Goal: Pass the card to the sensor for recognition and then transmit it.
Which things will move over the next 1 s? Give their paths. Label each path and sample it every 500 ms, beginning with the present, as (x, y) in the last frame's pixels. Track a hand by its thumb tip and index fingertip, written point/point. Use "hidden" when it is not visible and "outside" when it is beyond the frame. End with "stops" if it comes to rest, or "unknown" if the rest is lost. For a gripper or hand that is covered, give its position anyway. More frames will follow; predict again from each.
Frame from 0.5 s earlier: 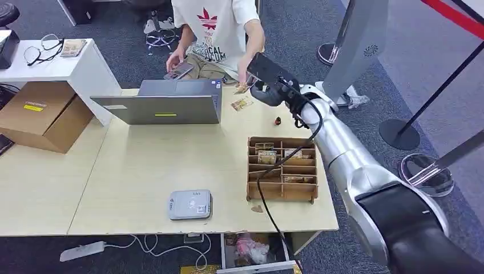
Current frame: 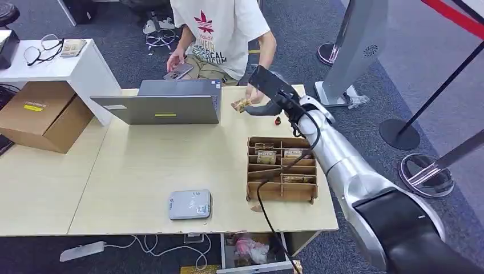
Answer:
five-fingered robot hand: (247, 109)/(264, 73) (258, 113)/(282, 67) (281, 141)/(298, 90)
human hand on the right: (247, 98)/(250, 103) (246, 99)/(252, 103) (219, 85)/(221, 91)

